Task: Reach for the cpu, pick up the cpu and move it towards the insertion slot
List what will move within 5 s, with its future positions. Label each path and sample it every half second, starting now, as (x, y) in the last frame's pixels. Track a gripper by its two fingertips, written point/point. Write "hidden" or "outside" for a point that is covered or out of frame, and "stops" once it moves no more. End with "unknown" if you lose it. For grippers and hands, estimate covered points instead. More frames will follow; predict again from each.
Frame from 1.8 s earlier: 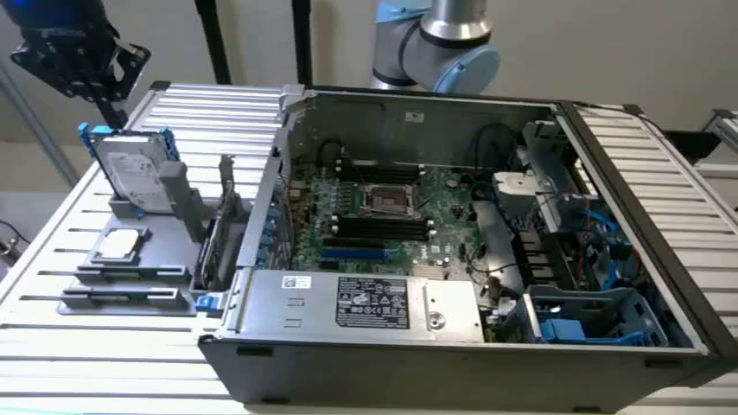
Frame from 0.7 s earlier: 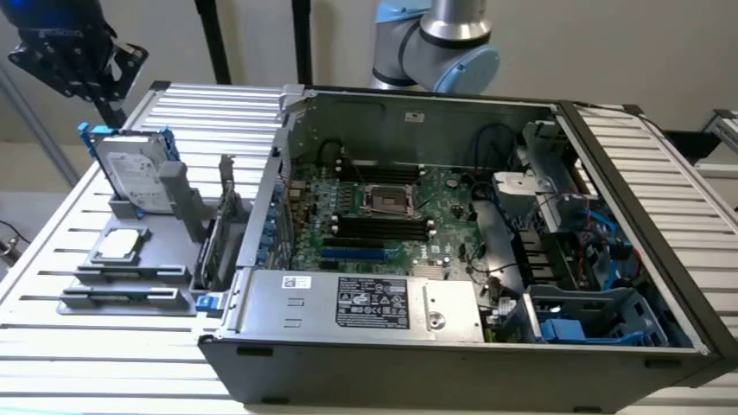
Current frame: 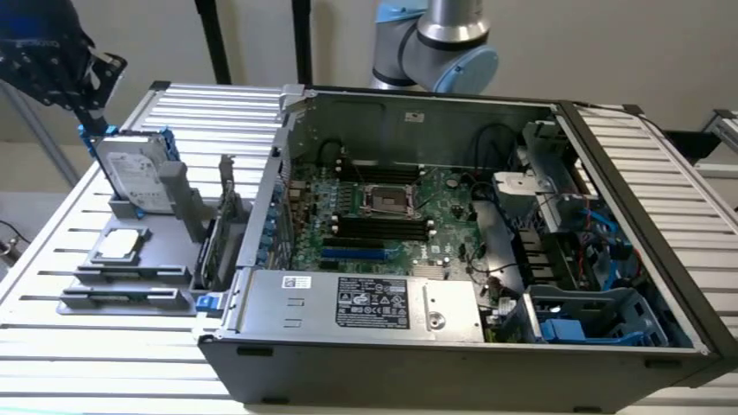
black two-finger gripper: (96, 134)/(103, 133) (79, 139)/(86, 138) (68, 144)/(75, 143) (66, 149)/(73, 148) (64, 155)/(71, 153) (61, 158)/(72, 157) (56, 160)/(76, 159) (46, 159)/(86, 160) (39, 160)/(94, 163) (40, 165)/(98, 168) (44, 172)/(101, 174)

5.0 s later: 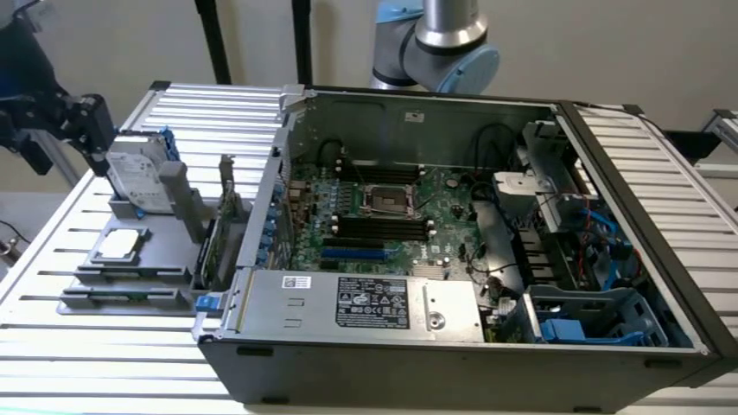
black two-finger gripper: (44, 172)/(101, 174) (48, 177)/(104, 179) (52, 182)/(108, 184) (56, 188)/(111, 190) (60, 193)/(114, 195) (63, 197)/(116, 199) (68, 203)/(119, 205) (71, 208)/(122, 209) (74, 212)/(124, 214) (77, 216)/(126, 219) (79, 221)/(128, 223)

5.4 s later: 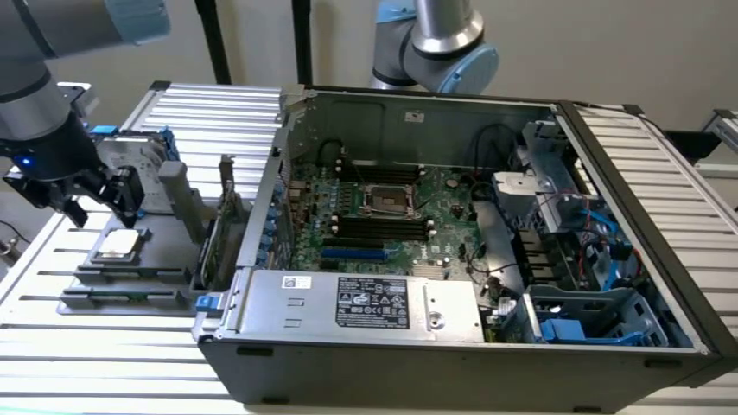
black two-finger gripper: (81, 225)/(129, 226) (83, 228)/(131, 230) (85, 233)/(134, 234) (86, 235)/(135, 237) (87, 237)/(135, 239) (88, 237)/(135, 240) (88, 238)/(136, 241) stops

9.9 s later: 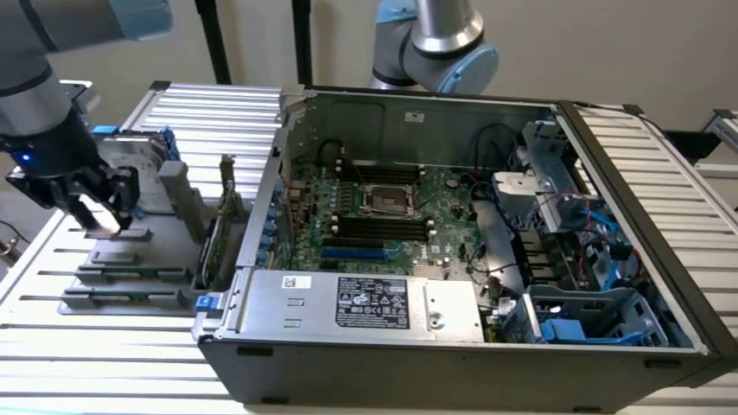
square silver CPU: (105, 222) (99, 211) (96, 199) (98, 187) (105, 173) (114, 159) (127, 144) (140, 129) (154, 116) (174, 112) (195, 108)
black two-finger gripper: (90, 226)/(125, 227) (84, 215)/(119, 216) (81, 204)/(117, 205) (82, 192)/(120, 193) (87, 178)/(127, 179) (95, 163)/(137, 165) (106, 147)/(151, 150) (118, 132)/(164, 134) (131, 119)/(179, 121) (151, 115)/(200, 118) (171, 111)/(221, 114)

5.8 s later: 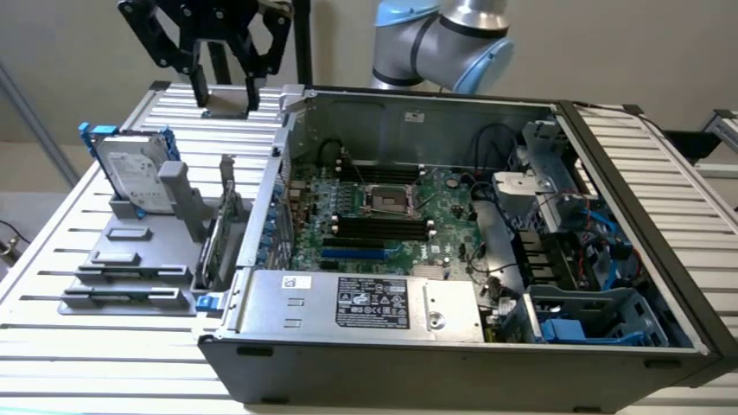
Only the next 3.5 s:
square silver CPU: (227, 101) (250, 101) (273, 102) (296, 103) (318, 104) (339, 105) (356, 103) (368, 101)
black two-finger gripper: (203, 105)/(254, 108) (225, 106)/(276, 109) (248, 106)/(298, 110) (271, 107)/(321, 111) (294, 109)/(342, 112) (316, 109)/(364, 112) (333, 108)/(379, 110) (346, 106)/(391, 108)

